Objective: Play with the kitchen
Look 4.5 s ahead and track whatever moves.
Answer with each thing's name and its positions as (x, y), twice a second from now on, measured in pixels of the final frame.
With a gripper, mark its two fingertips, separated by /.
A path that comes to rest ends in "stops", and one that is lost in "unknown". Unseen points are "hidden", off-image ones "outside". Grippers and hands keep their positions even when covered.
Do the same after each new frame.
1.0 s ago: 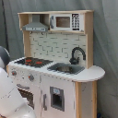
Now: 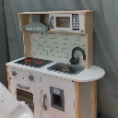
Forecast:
white robot gripper: (28, 106)/(18, 102) (28, 107)/(17, 104) (27, 107)/(17, 105) (26, 107)/(15, 105) (24, 106)/(14, 105) (23, 105)/(12, 105) (21, 104)/(11, 105) (19, 103)/(9, 104) (16, 102)/(6, 103) (13, 100)/(5, 100)

